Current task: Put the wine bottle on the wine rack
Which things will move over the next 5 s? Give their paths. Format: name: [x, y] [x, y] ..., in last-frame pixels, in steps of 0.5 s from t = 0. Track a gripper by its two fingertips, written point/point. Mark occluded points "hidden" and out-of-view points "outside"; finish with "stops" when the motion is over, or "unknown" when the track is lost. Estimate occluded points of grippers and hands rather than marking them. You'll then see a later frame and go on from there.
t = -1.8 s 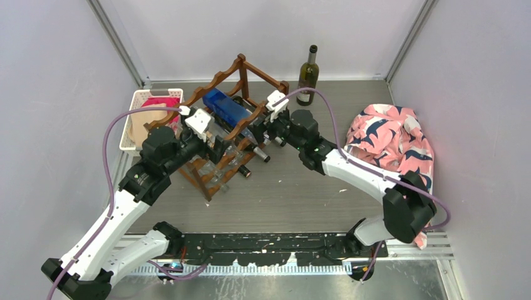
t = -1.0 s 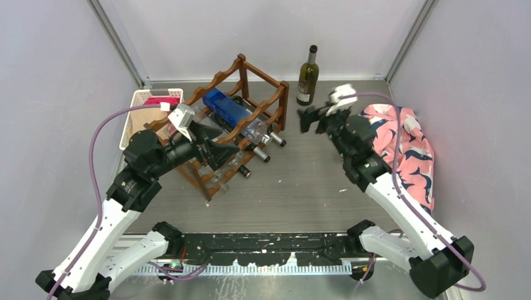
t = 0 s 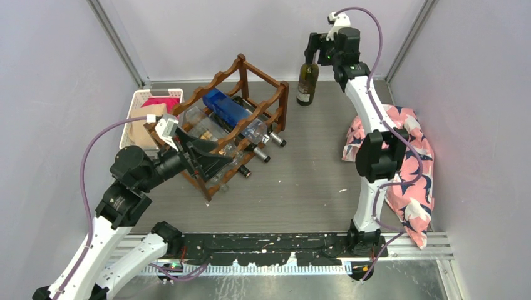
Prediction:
dark green wine bottle: [308, 80] [308, 82] [311, 101] [313, 151] [310, 189] [308, 197] [308, 195] [306, 193] [294, 199] [288, 212] [284, 218]
robot's left gripper: [219, 143]/[232, 155] [219, 145]/[233, 157] [226, 150]/[237, 163] [259, 183]/[264, 207] [278, 192]/[288, 221] [292, 192]/[303, 218] [290, 190]/[302, 213] [292, 191]/[300, 210] [274, 199]/[280, 218] [260, 211]/[260, 232] [260, 209]/[258, 230]
robot's right gripper: [306, 53]/[328, 51] [305, 57]/[317, 56] [314, 75]/[322, 74] [327, 123]/[334, 123] [326, 168]/[333, 168] [323, 174]/[328, 175] [321, 172]/[327, 173] [321, 171]/[327, 172] [315, 172]/[331, 171] [313, 181]/[330, 168] [306, 206]/[315, 184]

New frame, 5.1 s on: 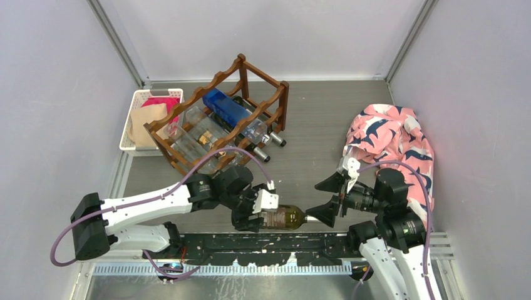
dark green wine bottle: [284, 217] [288, 207] [291, 204] [288, 203] [287, 203] [287, 203] [286, 204] [288, 206] [291, 204] [293, 195] [305, 177]
robot's left gripper: [261, 209]/[259, 229] [266, 200]/[264, 221] [270, 198]/[266, 217] [267, 196]/[263, 215] [266, 197]/[262, 215] [266, 197]/[261, 216] [265, 198]/[260, 216] [267, 198]/[262, 217] [273, 187]/[266, 212] [270, 168]/[267, 200] [247, 134]/[259, 162]
robot's right gripper: [306, 210]/[314, 186] [304, 216]/[309, 191] [298, 216]/[300, 190] [303, 217]/[306, 190] [308, 215]/[311, 194] [308, 214]/[309, 198] [307, 213]/[307, 203] [310, 215]/[311, 205] [315, 218]/[316, 208] [320, 215]/[323, 205] [329, 199]/[335, 190]

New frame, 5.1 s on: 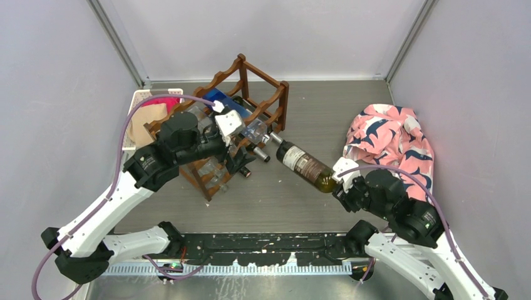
dark green wine bottle: [309, 169] [305, 150] [301, 132] [297, 127] [293, 126] [282, 116] [270, 106] [257, 99] [251, 97] stops
robot's left gripper: [242, 130]/[256, 156] [231, 128]/[248, 153] [225, 127]/[243, 152] [223, 127]/[242, 151] [222, 127]/[241, 150] [221, 127]/[240, 150] [212, 115]/[235, 136] [206, 112]/[231, 131] [202, 114]/[227, 132] stops
robot's right gripper: [333, 193]/[339, 185] [329, 168]/[337, 161] [320, 152]/[327, 148] [313, 150]/[320, 146] [307, 147]/[314, 143] [297, 141]/[303, 137] [286, 130]/[291, 127] [272, 122]/[277, 118] [267, 119]/[272, 115] [264, 116]/[269, 113] [262, 114]/[270, 109]

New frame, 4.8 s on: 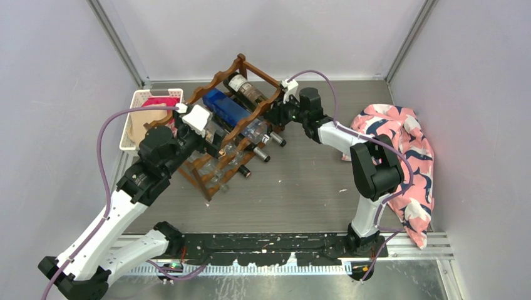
robot's left gripper: [200, 113]/[225, 130] [200, 113]/[225, 130] [202, 114]/[227, 131] [203, 117]/[228, 133] [207, 124]/[228, 138] [198, 123]/[219, 137] [196, 126]/[218, 141] [197, 125]/[219, 140] [201, 124]/[224, 138] stops
robot's right gripper: [264, 116]/[269, 112] [261, 113]/[270, 107] [264, 111]/[276, 102] [279, 123]/[295, 110] [303, 131]/[326, 120] [332, 111]/[358, 113] [328, 109]/[354, 112] [320, 115]/[346, 116] [326, 108]/[352, 114] [315, 115]/[342, 115] [291, 119]/[316, 109]

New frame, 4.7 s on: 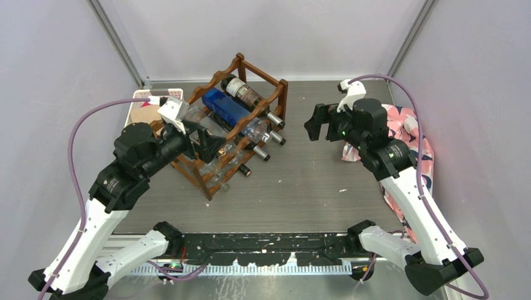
robot's right gripper: [306, 124]/[332, 120] [279, 108]/[306, 97] [305, 95]/[337, 95] [327, 93]/[359, 99] [326, 94]/[358, 101] [328, 94]/[359, 100] [327, 96]/[358, 102] stops

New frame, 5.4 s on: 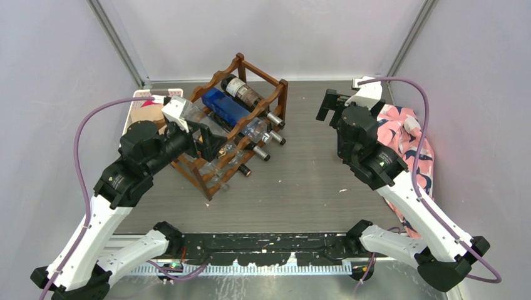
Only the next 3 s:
robot's left gripper: [202, 125]/[226, 137] [201, 125]/[226, 137] [201, 126]/[225, 137] [200, 126]/[224, 138] [199, 126]/[224, 138] [195, 122]/[220, 134] [177, 99]/[205, 116]
robot's right gripper: [328, 99]/[359, 105] [328, 100]/[359, 106] [329, 100]/[360, 106] [331, 100]/[362, 106] [332, 100]/[363, 106] [338, 96]/[371, 104] [355, 58]/[391, 69]

